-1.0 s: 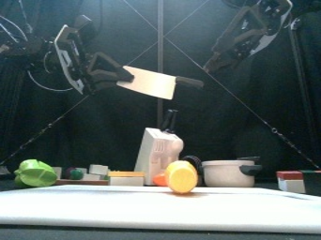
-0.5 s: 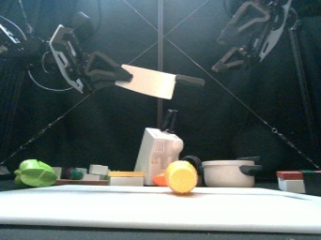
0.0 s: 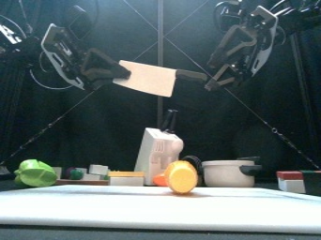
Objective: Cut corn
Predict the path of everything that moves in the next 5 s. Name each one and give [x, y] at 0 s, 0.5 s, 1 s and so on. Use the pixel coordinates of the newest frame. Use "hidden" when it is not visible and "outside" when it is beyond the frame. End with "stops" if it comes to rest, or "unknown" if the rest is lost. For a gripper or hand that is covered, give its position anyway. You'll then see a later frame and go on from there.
toy cleaver with black handle: [154, 78] [154, 82] [155, 85] [155, 85] [155, 86] [162, 88] [164, 93] [167, 98] [169, 101] [172, 110] [175, 118]
robot's left gripper: [117, 71] [117, 73] [117, 77] [117, 76] [118, 78] [126, 80] [128, 87] [131, 90] [127, 95] [128, 108] [125, 111]
robot's right gripper: [218, 66] [216, 67] [214, 70] [213, 74] [208, 77] [206, 85] [208, 87] [210, 89] [211, 87] [222, 104] [228, 102]

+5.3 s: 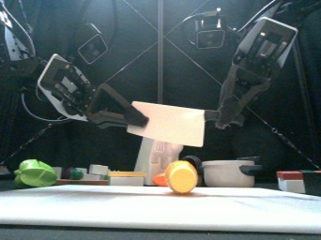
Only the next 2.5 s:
toy cleaver with black handle: [177, 124] [182, 132] [182, 141] [182, 150] [182, 161] [181, 170]
robot's left gripper: [125, 118] [125, 134] [124, 144] [125, 160] [127, 177] [128, 169]
robot's right gripper: [233, 107] [237, 114] [237, 121] [237, 132] [230, 147] [227, 143]

